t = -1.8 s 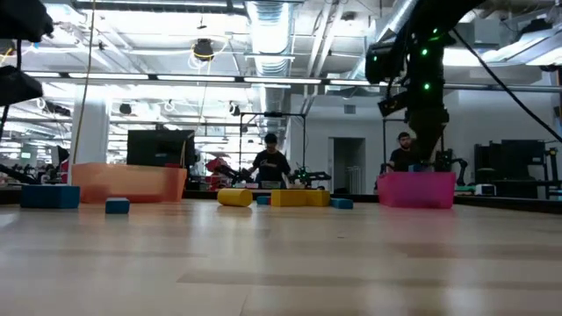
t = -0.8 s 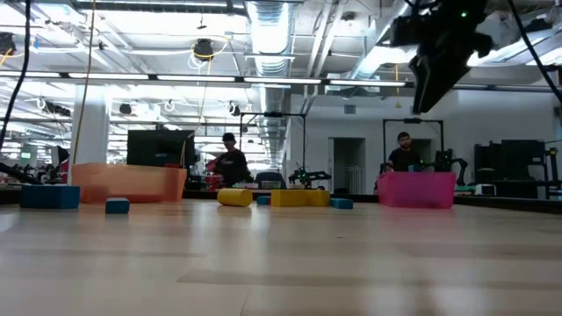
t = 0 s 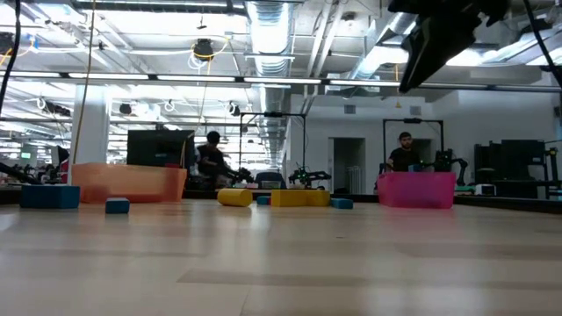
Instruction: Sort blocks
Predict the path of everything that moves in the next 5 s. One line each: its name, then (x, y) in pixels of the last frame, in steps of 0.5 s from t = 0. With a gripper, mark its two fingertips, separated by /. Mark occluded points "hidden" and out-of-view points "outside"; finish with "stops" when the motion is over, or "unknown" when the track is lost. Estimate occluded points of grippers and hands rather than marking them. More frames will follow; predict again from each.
flat yellow block: hidden hidden (7, 214) (26, 214) (26, 214) (26, 214) (40, 212) (113, 171) (227, 67) (268, 9) hidden
robot's left gripper: outside outside outside (107, 185)/(107, 185) (102, 174)/(79, 176) (26, 203)/outside (18, 225)/outside (85, 203)/(60, 209) (222, 95)/(215, 96) (268, 38)/(264, 33) (277, 17)/(276, 15)
robot's right gripper: (412, 87)/(403, 91) outside/(544, 47) outside outside/(556, 21) outside/(549, 53) outside/(545, 78) outside/(497, 49) outside/(430, 14) outside/(345, 16) outside outside

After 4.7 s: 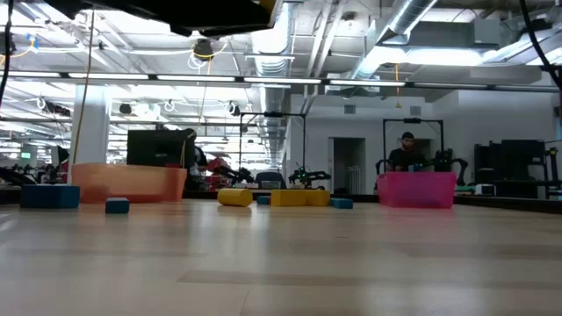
flat yellow block: (273, 2) hidden hidden hidden (297, 4) hidden hidden hidden hidden hidden hidden
robot's left gripper: (274, 23)/(270, 19) (279, 7)/(279, 5) (284, 6)/(285, 3) (284, 9)/(284, 6) (278, 35)/(276, 32) (235, 115)/(218, 114) (150, 159)/(102, 154) (131, 186)/(95, 199) (113, 171)/(80, 186) (119, 168)/(93, 179) (124, 185)/(95, 194)
robot's right gripper: outside outside outside outside outside outside/(521, 2) outside outside outside outside outside

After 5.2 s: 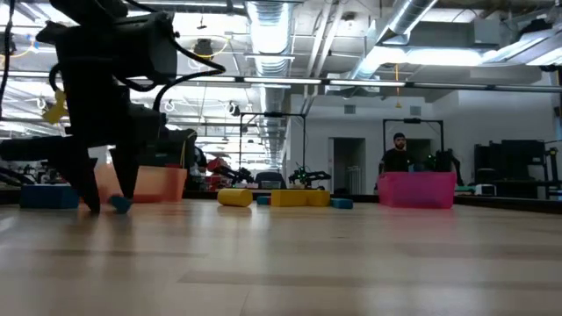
flat blue block: (119, 204) (118, 206) (138, 205) (186, 144) (239, 68) (270, 23) (267, 23) (283, 44) (319, 94) (365, 106) (378, 116)
robot's left gripper: (127, 200)/(96, 211) (126, 208)/(98, 216) (122, 211)/(107, 215) (213, 158)/(200, 159) (272, 67)/(258, 59) (270, 48)/(255, 39) (263, 54)/(247, 44) (263, 50)/(246, 40) (245, 113)/(222, 97) (106, 118)/(62, 89) outside
robot's right gripper: outside outside outside outside outside outside/(277, 4) outside outside (303, 47)/(297, 48) (355, 88)/(351, 88) (368, 105)/(366, 105)

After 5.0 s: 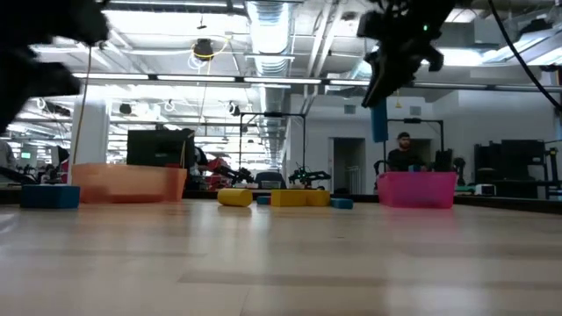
flat blue block: (378, 116) (398, 147) (402, 153) (407, 159) (410, 172) (411, 187) stops
flat yellow block: hidden hidden hidden hidden hidden hidden hidden (148, 113) (253, 22) hidden hidden
robot's left gripper: outside outside outside outside outside outside outside (169, 109)/(162, 109) (263, 15)/(263, 11) outside outside
robot's right gripper: (368, 105)/(366, 105) (384, 132)/(383, 131) (390, 150)/(390, 149) (387, 148)/(387, 147) (403, 155)/(404, 155) (404, 165)/(406, 166) (400, 113)/(400, 118) (387, 53)/(378, 67) (342, 23)/(329, 38) outside/(295, 12) outside

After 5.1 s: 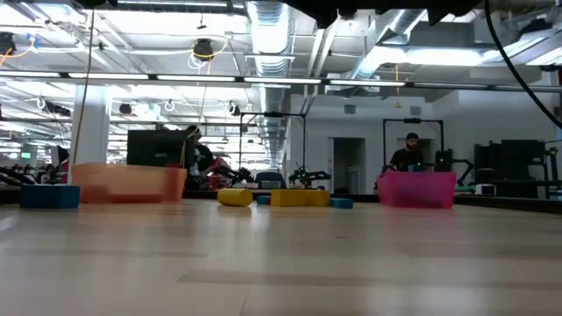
flat yellow block: hidden hidden hidden hidden (284, 2) (286, 3) (288, 5) (370, 17) hidden hidden hidden
robot's left gripper: outside outside outside outside outside outside outside (265, 7)/outside (241, 42)/(223, 30) (239, 60)/(224, 52) (241, 65)/(229, 56)
robot's right gripper: outside outside outside outside/(263, 7) outside/(273, 5) outside/(273, 4) (277, 9)/(276, 15) (348, 52)/(341, 60) outside outside outside

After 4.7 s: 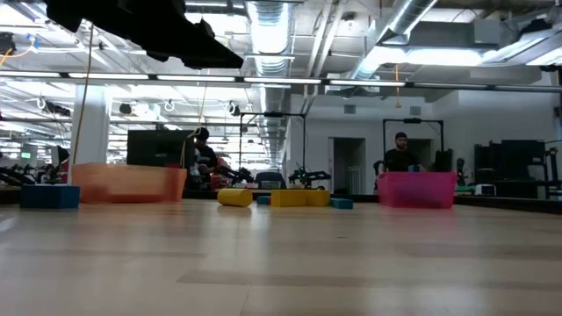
robot's left gripper: (241, 63)/(228, 55) (240, 66)/(228, 57) (231, 81)/(219, 71) (187, 137)/(173, 131) (104, 174)/(85, 173) (36, 179)/(13, 181) outside outside outside outside outside

